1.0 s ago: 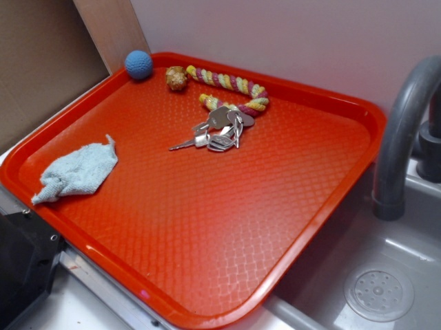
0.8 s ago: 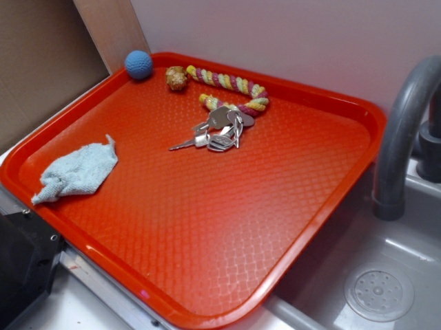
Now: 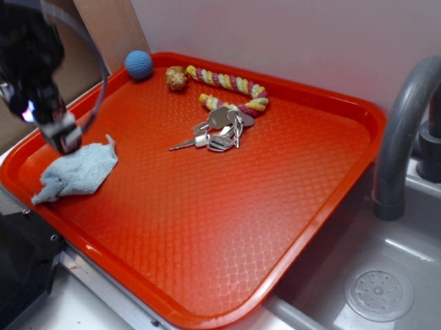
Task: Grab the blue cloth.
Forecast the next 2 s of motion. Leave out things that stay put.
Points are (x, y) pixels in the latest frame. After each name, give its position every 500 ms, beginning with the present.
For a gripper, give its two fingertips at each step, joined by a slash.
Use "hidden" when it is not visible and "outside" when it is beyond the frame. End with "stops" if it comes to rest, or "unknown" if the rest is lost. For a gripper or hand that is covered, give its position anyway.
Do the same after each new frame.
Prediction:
light blue cloth: (78, 171) (78, 171) (79, 172) (72, 166) (68, 163)
black robot gripper: (72, 151)/(54, 140) (87, 196)/(71, 175) (88, 205)/(79, 189) (76, 187)/(68, 176) (68, 177)/(62, 168)

